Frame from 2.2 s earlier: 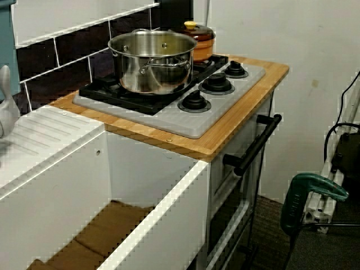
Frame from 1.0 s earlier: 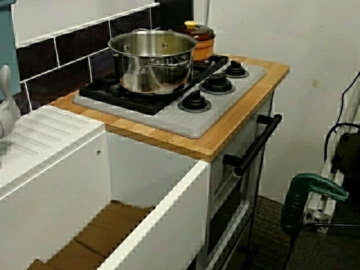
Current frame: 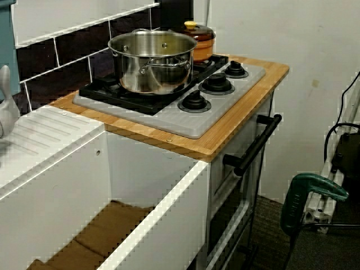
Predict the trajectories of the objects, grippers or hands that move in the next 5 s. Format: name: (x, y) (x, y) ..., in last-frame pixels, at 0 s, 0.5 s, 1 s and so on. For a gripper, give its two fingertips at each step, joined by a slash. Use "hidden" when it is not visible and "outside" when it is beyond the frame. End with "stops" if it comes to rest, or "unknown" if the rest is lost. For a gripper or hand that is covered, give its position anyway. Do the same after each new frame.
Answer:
black robot gripper: outside outside outside outside outside outside (180, 19)/(199, 16) (180, 25)/(198, 21) (181, 30)/(197, 26) (184, 30)/(195, 27) (186, 26)/(195, 24)

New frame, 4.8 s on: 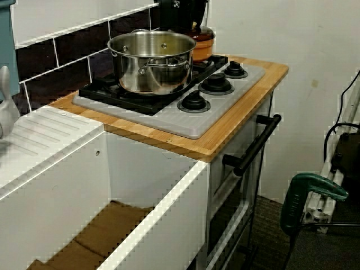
transparent lid with yellow knob: (191, 32) (193, 22) (196, 12) (193, 9) (185, 9) (179, 11) (179, 20) (178, 31) (175, 44) (176, 42) (178, 39)
black robot gripper: (185, 30)/(194, 28) (188, 21)/(197, 18) (191, 11)/(200, 9) (188, 7)/(197, 5) (181, 7)/(190, 5) (175, 9)/(184, 7) (174, 17)/(184, 15) (172, 29)/(183, 26) (169, 43)/(181, 39) (171, 40)/(182, 37) (172, 38)/(183, 35)

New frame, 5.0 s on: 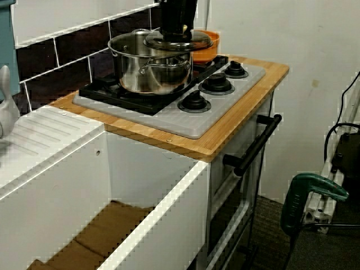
transparent lid with yellow knob: (178, 39) (173, 43) (170, 47) (172, 49) (173, 51) (174, 53) hidden hidden hidden hidden hidden
black robot gripper: (172, 38)/(183, 35) (168, 41)/(179, 38) (165, 42)/(178, 39) (164, 40)/(180, 36) (164, 38)/(183, 33) (162, 33)/(185, 28) (159, 18)/(182, 14) outside outside outside outside

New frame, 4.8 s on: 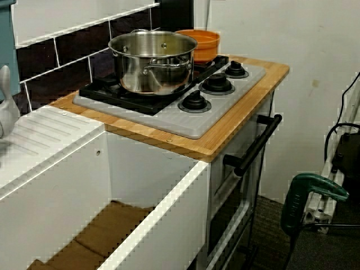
small orange pot: (196, 46) (196, 46) (196, 46) (196, 46) (196, 46) (196, 46) (196, 46) (195, 46) (194, 47) (194, 47) (197, 32)
black robot gripper: outside outside (223, 20)/(211, 15) (218, 27)/(206, 22) (210, 38)/(198, 33) (206, 45)/(194, 40) (205, 48)/(193, 43) (206, 53)/(194, 47) (205, 56)/(195, 50) (202, 56)/(197, 52) (204, 40)/(199, 37)

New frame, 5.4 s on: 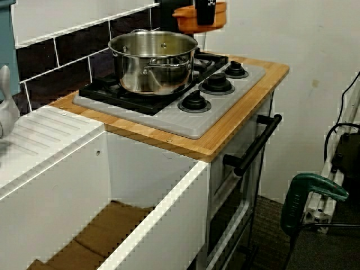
small orange pot: (201, 17) hidden hidden hidden hidden hidden hidden hidden hidden hidden (170, 1)

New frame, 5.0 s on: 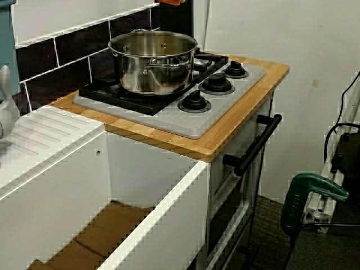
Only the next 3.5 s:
small orange pot: (170, 1) (167, 1) hidden hidden hidden hidden (155, 0) hidden

